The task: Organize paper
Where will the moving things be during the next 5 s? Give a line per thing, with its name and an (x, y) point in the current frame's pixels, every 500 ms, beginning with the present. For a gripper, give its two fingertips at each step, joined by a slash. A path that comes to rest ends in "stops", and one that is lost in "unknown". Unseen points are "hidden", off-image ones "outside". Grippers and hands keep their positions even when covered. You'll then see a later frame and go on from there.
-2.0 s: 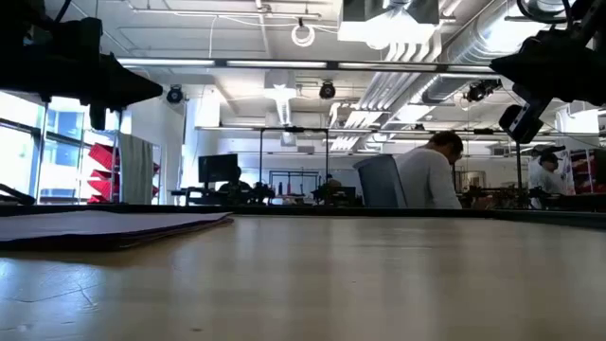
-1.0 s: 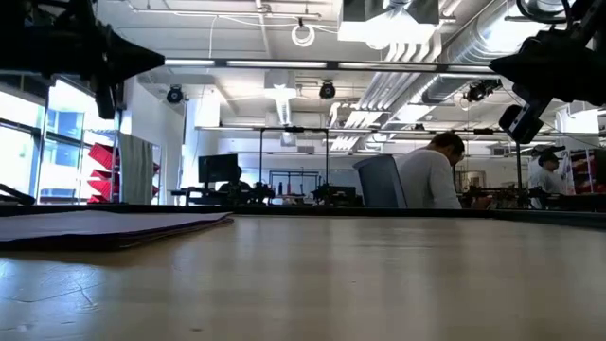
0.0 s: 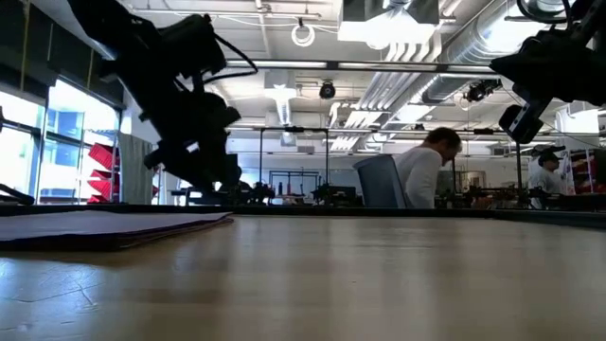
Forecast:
lilac paper sheet: (99, 222) (104, 222) (112, 223) (108, 223) (109, 222) (114, 222) (107, 222) (98, 222) (94, 215) (91, 208) (87, 202)
stack of colored paper: (99, 231) (104, 232) (109, 232) (107, 233) (108, 233) (112, 233) (107, 234) (99, 234) stops
robot's left gripper: (215, 192)/(231, 187) (214, 222)/(232, 222) (228, 224)/(229, 224) (227, 177)/(227, 177) (185, 216)/(202, 213) (190, 231)/(195, 231) (209, 179)/(209, 179) (190, 144)/(194, 141) (106, 190)/(132, 187) (83, 231)/(116, 236) (88, 228)/(89, 228)
robot's right gripper: (490, 70)/(490, 70) (490, 70)/(490, 70) (490, 70)/(490, 70) (490, 70)/(490, 70) (490, 70)/(490, 70) (490, 70)/(490, 70) (490, 70)/(490, 70) (486, 71)/(486, 71) (464, 92)/(464, 92) stops

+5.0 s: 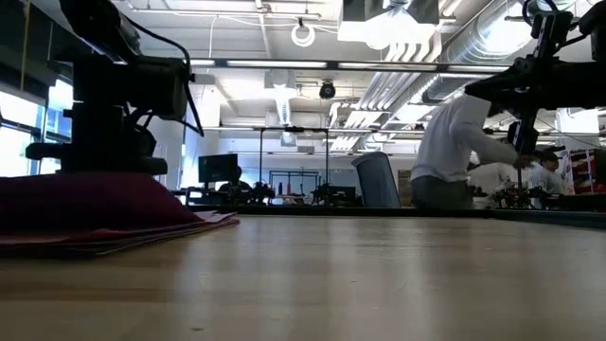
lilac paper sheet: (87, 202) (113, 182) (248, 152) (365, 163) (392, 192) (391, 216) (397, 222) (406, 222) (416, 221) stops
robot's left gripper: (88, 228)/(89, 228) (117, 188)/(117, 188) (270, 118)/(270, 118) (359, 137)/(359, 137) (422, 166)/(422, 166) (424, 188)/(427, 193) (406, 186)/(410, 190) (424, 223)/(424, 223) (421, 213)/(421, 213) (411, 217)/(411, 217) (413, 210)/(413, 211)
robot's right gripper: (464, 94)/(464, 94) (464, 96)/(464, 96) (466, 92)/(466, 92) outside outside (532, 16)/(532, 16) (529, 20)/(529, 20) (529, 26)/(529, 26) (530, 29)/(530, 29) (525, 35)/(525, 35) (525, 35)/(525, 35)

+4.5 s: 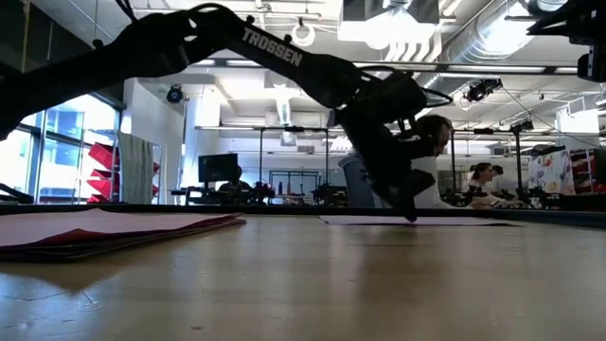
pink paper sheet: (99, 223) (99, 223) (99, 223) (99, 223) (99, 223) (99, 223) (106, 224) (112, 224) (112, 224) (118, 225) (124, 225)
stack of colored paper: (101, 235) (101, 235) (101, 235) (101, 235) (101, 235) (101, 235) (107, 236) (112, 237) (112, 237) (117, 237) (123, 237)
robot's left gripper: (411, 217)/(411, 217) (413, 210)/(413, 211) (372, 86)/(372, 86) outside (78, 98)/(83, 96) (49, 218)/(52, 217) (72, 233)/(71, 233) (76, 240)/(76, 240) (79, 240)/(79, 240) (110, 174)/(110, 174) (105, 132)/(105, 132)
robot's right gripper: (525, 35)/(525, 35) (525, 35)/(525, 35) (526, 34)/(526, 34) (422, 35)/(422, 36) (289, 56)/(292, 70) (232, 163)/(245, 175) (256, 174)/(266, 185) (239, 201)/(251, 209) (229, 232)/(239, 233) (242, 239)/(242, 239) (262, 152)/(262, 152)

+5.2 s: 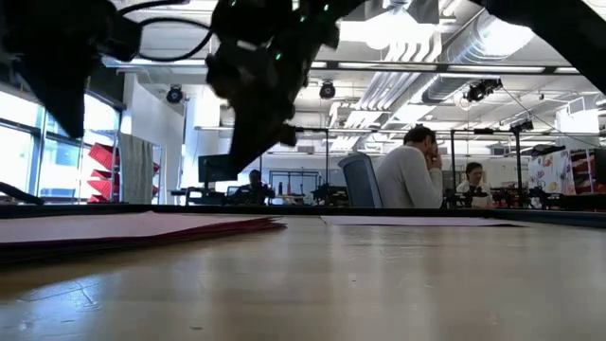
pink paper sheet: (126, 225) (131, 225) (135, 225) (144, 225) (144, 225) (123, 186) (153, 221) (157, 225) (145, 185) (153, 181) (255, 133)
stack of colored paper: (125, 237) (129, 237) (134, 238) (142, 238) (142, 238) (150, 241) (154, 240) (154, 240) (143, 203) (152, 228) (154, 237)
robot's left gripper: (77, 138)/(77, 138) (35, 229)/(35, 229) (38, 216)/(38, 216) outside outside (13, 267)/(13, 267) (47, 260)/(47, 260) (44, 262)/(44, 262) (54, 259)/(54, 259) (52, 227)/(52, 227) (79, 146)/(79, 146)
robot's right gripper: (232, 168)/(234, 170) (173, 239)/(196, 238) (204, 264)/(205, 263) (212, 194)/(212, 194) (245, 220)/(251, 223) (210, 205)/(227, 218) (201, 197)/(214, 206) (287, 235)/(303, 234) (268, 263)/(276, 262) (268, 189)/(268, 189) (343, 131)/(343, 131)

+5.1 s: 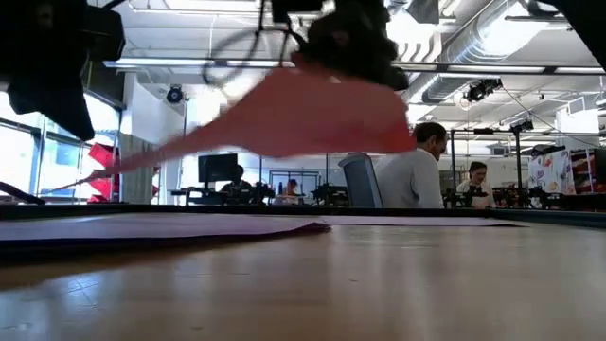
pink paper sheet: (279, 121) (430, 193) (528, 241) (540, 248) (539, 253) (517, 260) (502, 264) (502, 264) (500, 261) (497, 257) (494, 254)
robot's left gripper: (93, 139)/(93, 139) (97, 138)/(97, 138) (90, 140)/(90, 140) (99, 142)/(99, 142) (106, 144)/(106, 144) (105, 145)/(105, 145) (109, 142)/(109, 142) (185, 145)/(185, 145) (170, 142)/(170, 142) stops
robot's right gripper: (383, 135)/(383, 135) outside outside outside outside outside outside outside outside outside outside

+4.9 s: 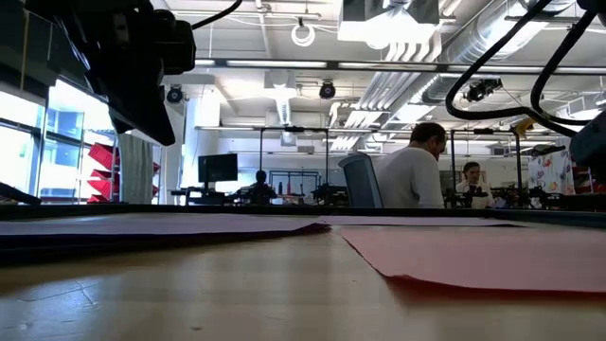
lilac paper sheet: (156, 224) (156, 224) (156, 224) (156, 224) (156, 224) (156, 224) (156, 224) (156, 224) (154, 224) (158, 218) (170, 192)
robot's left gripper: (171, 143)/(171, 143) (171, 143)/(171, 143) (171, 143)/(171, 143) (174, 135)/(174, 135) (164, 118)/(164, 118) (99, 135)/(99, 135) (78, 196)/(78, 196) (83, 211)/(83, 211) (82, 222)/(82, 222) (85, 201)/(85, 201) (156, 88)/(156, 88)
robot's right gripper: outside outside outside outside outside (510, 150)/(547, 168) (344, 168)/(366, 184) (297, 196)/(324, 218) (292, 201)/(308, 214) (298, 198)/(298, 198) (296, 93)/(296, 93)

